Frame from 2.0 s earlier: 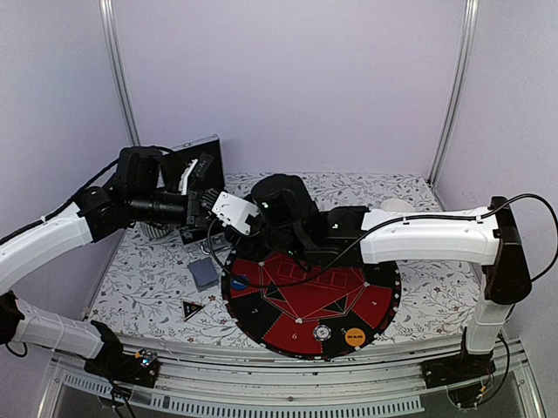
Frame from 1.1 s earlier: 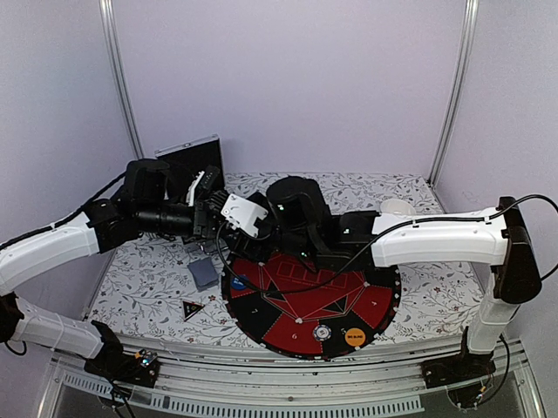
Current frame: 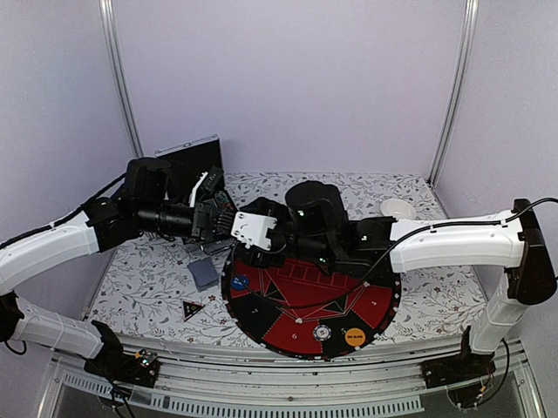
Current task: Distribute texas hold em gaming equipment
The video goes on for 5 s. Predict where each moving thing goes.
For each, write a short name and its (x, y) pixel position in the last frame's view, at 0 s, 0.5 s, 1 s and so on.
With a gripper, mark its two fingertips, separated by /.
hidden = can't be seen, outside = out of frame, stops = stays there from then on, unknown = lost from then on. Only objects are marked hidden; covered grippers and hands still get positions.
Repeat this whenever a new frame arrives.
robot's left gripper: (242, 232)/(244, 231) (242, 236)/(245, 235) (242, 236)/(245, 234) (243, 234)/(245, 233) (243, 234)/(245, 233) (241, 235)/(247, 232) (213, 223)/(233, 219) (186, 220)/(211, 216) (183, 219)/(208, 216) stops
robot's right gripper: (232, 245)/(242, 209) (230, 243)/(234, 211) (233, 243)/(234, 218) (234, 239)/(235, 219) (234, 238)/(236, 219) (235, 239)/(237, 220) (241, 257)/(244, 238) (246, 295)/(251, 282) (244, 301)/(250, 290) (244, 307)/(250, 295) (242, 310)/(252, 292)

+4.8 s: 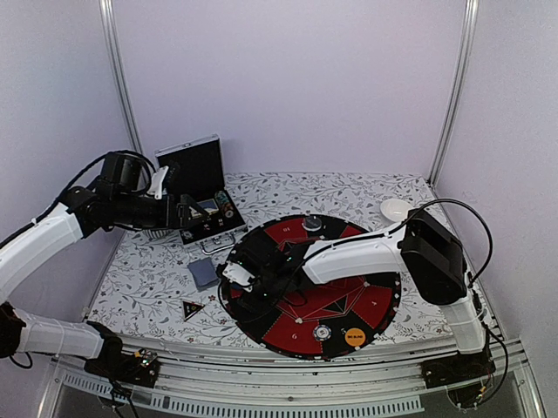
robot's left gripper: (182, 219)/(207, 216) (179, 217)/(204, 214) (193, 194)/(213, 193) (220, 199)/(234, 204) (221, 209)/(230, 214) (219, 208)/(228, 213) (220, 207)/(229, 212) (223, 210)/(231, 214) stops
robot's right gripper: (243, 308)/(251, 293) (237, 316)/(254, 287) (239, 261)/(260, 226) (288, 246)/(310, 217) (294, 241)/(314, 213) (292, 245)/(311, 218) (290, 250)/(308, 224) stops

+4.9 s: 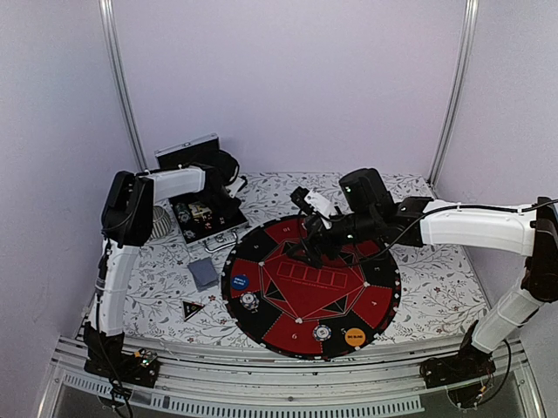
red poker chip stack: hidden (272, 192) (280, 205) (285, 220) (286, 236) (291, 288) (299, 296) (296, 303) hidden hidden hidden
red poker chip stack: hidden (269, 192) (276, 205) (281, 221) (284, 237) (287, 289) (296, 298) (293, 306) hidden hidden hidden
robot's left gripper: (225, 211)/(230, 215) (231, 158)/(237, 158) (287, 224)/(291, 222) (287, 218)/(291, 216) (288, 232)/(292, 230) (293, 287)/(298, 287) (299, 309)/(302, 311) (297, 307)/(302, 312) (284, 324)/(289, 330) (287, 329)/(294, 339) (287, 328)/(294, 339)
robot's right gripper: (289, 253)/(307, 227) (297, 227)/(320, 200) (278, 225)/(297, 187) (281, 230)/(291, 203) (292, 243)/(308, 208) (330, 250)/(353, 234) (318, 287)/(334, 278) (317, 290)/(335, 281) (320, 291)/(338, 281) (325, 291)/(344, 280) (325, 291)/(344, 280)

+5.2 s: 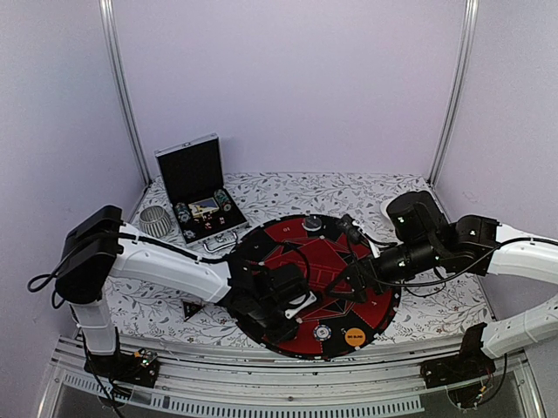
red poker chip stack: hidden (286, 296) (269, 257) (264, 252) (264, 252) (264, 253) (265, 253) (266, 254) (267, 255) (269, 257) (275, 262)
red poker chip stack: hidden (283, 298) (266, 259) (261, 254) (261, 254) (262, 254) (263, 255) (264, 256) (265, 258) (266, 264) (269, 270)
robot's left gripper: (288, 330)/(292, 336) (286, 295)/(292, 299) (271, 259)/(275, 256) (272, 251)/(275, 247) (271, 252)/(274, 249) (271, 253)/(274, 250) (270, 254)/(275, 249) (270, 253)/(277, 244) (268, 255)/(277, 243) (279, 262)/(284, 253) (281, 267)/(286, 258)
robot's right gripper: (326, 292)/(344, 280) (327, 273)/(344, 251) (270, 289)/(277, 238) (250, 271)/(258, 232) (255, 262)/(260, 239) (256, 262)/(261, 241) (257, 262)/(262, 242) (258, 265)/(263, 244) (261, 268)/(265, 248) (262, 267)/(267, 247) (269, 274)/(274, 255)

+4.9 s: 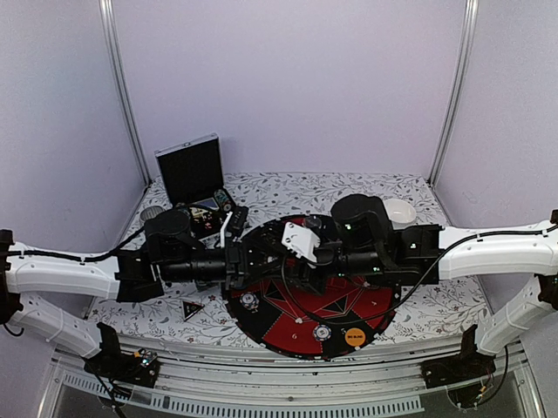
red poker chip stack: (274, 261) (279, 265) (284, 270) (307, 276) (336, 284) (358, 292) hidden hidden hidden (356, 307) (356, 307)
red poker chip stack: (269, 268) (269, 273) (270, 278) (267, 278) (264, 276) (261, 273) (258, 271) (256, 269) (254, 268) stops
robot's left gripper: (280, 266)/(284, 257) (280, 275)/(286, 265) (278, 277)/(282, 267) (274, 277)/(280, 264) (267, 274)/(273, 262) (264, 271)/(269, 259) (262, 269)/(266, 257) (261, 267)/(265, 255) (258, 267)/(263, 254) (258, 266)/(263, 254) (258, 262)/(261, 251)
robot's right gripper: (268, 272)/(273, 253) (272, 277)/(277, 259) (276, 280)/(281, 263) (288, 286)/(294, 269) (340, 297)/(351, 287) (352, 304)/(365, 298) (349, 312)/(361, 307) (348, 312)/(361, 308) (344, 319)/(368, 309) (293, 287)/(311, 260) (282, 234)/(289, 223)

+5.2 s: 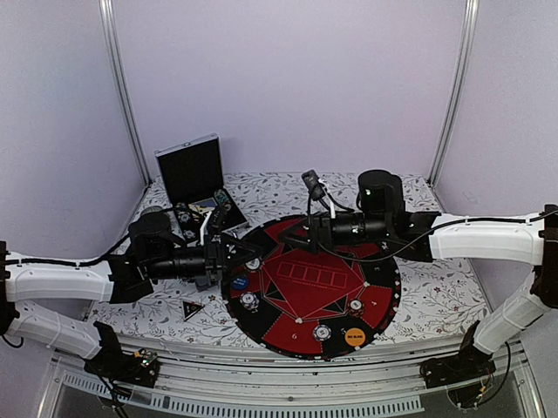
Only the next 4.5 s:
robot's right gripper: (278, 238)/(285, 234) (257, 259)/(264, 259) (255, 266)/(257, 267) (257, 267)/(258, 267) (259, 263)/(260, 263) (259, 262)/(261, 262) (262, 262)/(267, 263) (268, 262)/(273, 263) (262, 264)/(264, 265) (262, 264)/(262, 264)

